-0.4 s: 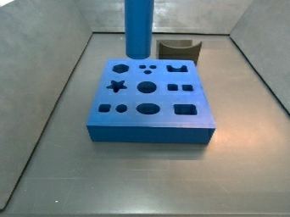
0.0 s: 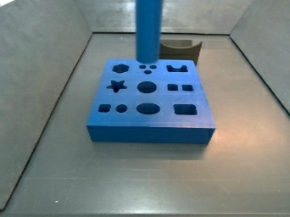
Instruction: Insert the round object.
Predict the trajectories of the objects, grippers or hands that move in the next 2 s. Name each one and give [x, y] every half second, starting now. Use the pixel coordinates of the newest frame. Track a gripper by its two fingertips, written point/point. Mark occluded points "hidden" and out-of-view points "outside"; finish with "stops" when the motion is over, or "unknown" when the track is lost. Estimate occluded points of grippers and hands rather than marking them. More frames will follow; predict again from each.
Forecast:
blue cylindrical peg: [149, 19] [157, 39] [151, 50] [149, 64] [148, 72]
robot gripper: outside [143, 23]/[173, 22] [138, 36]/[166, 35] [136, 51]/[163, 50] [135, 59]/[161, 58]

